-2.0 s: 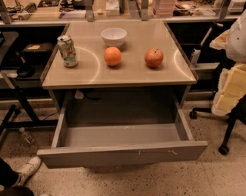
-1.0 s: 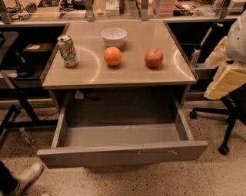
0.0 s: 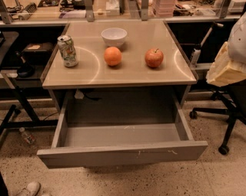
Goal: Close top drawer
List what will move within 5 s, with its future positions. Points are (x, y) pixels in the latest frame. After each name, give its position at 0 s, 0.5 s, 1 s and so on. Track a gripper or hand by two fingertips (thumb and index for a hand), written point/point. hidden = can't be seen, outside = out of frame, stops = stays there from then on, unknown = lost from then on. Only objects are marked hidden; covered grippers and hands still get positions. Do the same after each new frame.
gray top drawer: (122, 125) (122, 125) (122, 125) (122, 125) (122, 125) (122, 125) (122, 125) (122, 123) (121, 121) (121, 120) (121, 119)
robot gripper with yellow fingers: (208, 82)/(207, 77) (200, 105)/(199, 100) (186, 139)/(186, 132) (180, 152)/(181, 145) (174, 159)/(175, 152) (166, 165)/(167, 158) (157, 168)/(159, 160) (154, 161)/(156, 154) (153, 158)/(154, 151) (153, 156)/(154, 149) (152, 154)/(154, 147)

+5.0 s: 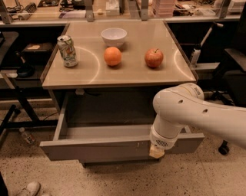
gray top drawer: (121, 119) (121, 115) (121, 108) (121, 108) (121, 108) (121, 108) (121, 108) (121, 108) (121, 108) (121, 106) (120, 105)
robot gripper with yellow fingers: (152, 154)/(154, 147) (151, 169)/(157, 132) (150, 177)/(158, 123) (151, 168)/(156, 132) (152, 160)/(155, 136) (152, 152)/(154, 137) (152, 145)/(153, 139) (152, 143)/(153, 136) (151, 141)/(153, 134) (150, 149)/(153, 128) (148, 156)/(154, 121)

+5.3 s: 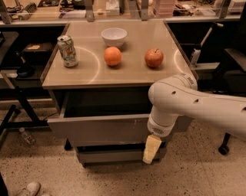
gray top drawer: (120, 103) (120, 102) (120, 101) (120, 101) (120, 101) (120, 101) (120, 100) (120, 98) stops
robot gripper with yellow fingers: (147, 162)/(155, 117) (148, 156)/(154, 121) (150, 151)/(154, 125) (149, 144)/(152, 125) (149, 136)/(151, 125) (148, 130)/(149, 124) (147, 125)/(148, 120) (146, 120)/(147, 115) (146, 118)/(147, 113) (146, 117)/(148, 112) (146, 122)/(148, 110)
human hand: outside outside outside outside outside (0, 119)/(2, 126) (1, 113)/(4, 118) (1, 111)/(5, 114) outside outside outside

